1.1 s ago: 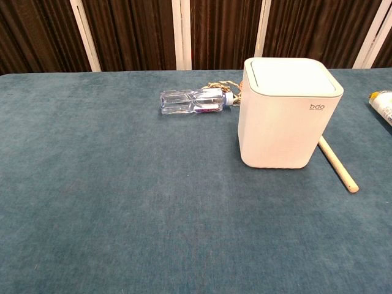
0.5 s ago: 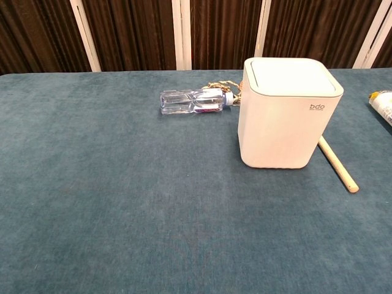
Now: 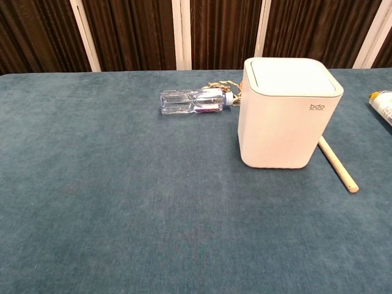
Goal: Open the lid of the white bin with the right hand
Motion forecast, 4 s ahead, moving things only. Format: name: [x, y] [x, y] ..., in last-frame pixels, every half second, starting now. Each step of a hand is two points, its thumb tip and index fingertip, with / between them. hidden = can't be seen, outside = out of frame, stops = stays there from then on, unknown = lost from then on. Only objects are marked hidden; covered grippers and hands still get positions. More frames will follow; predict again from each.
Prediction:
white bin lid: [292, 76] [292, 76] [292, 76] [292, 76] [292, 76] [292, 75] [296, 56] [288, 43] [288, 43]
right robot hand: outside outside [391, 72]/[364, 44] [368, 91]/[313, 70] [360, 95]/[308, 81] [357, 99]/[308, 88] [364, 62]/[318, 41] outside outside

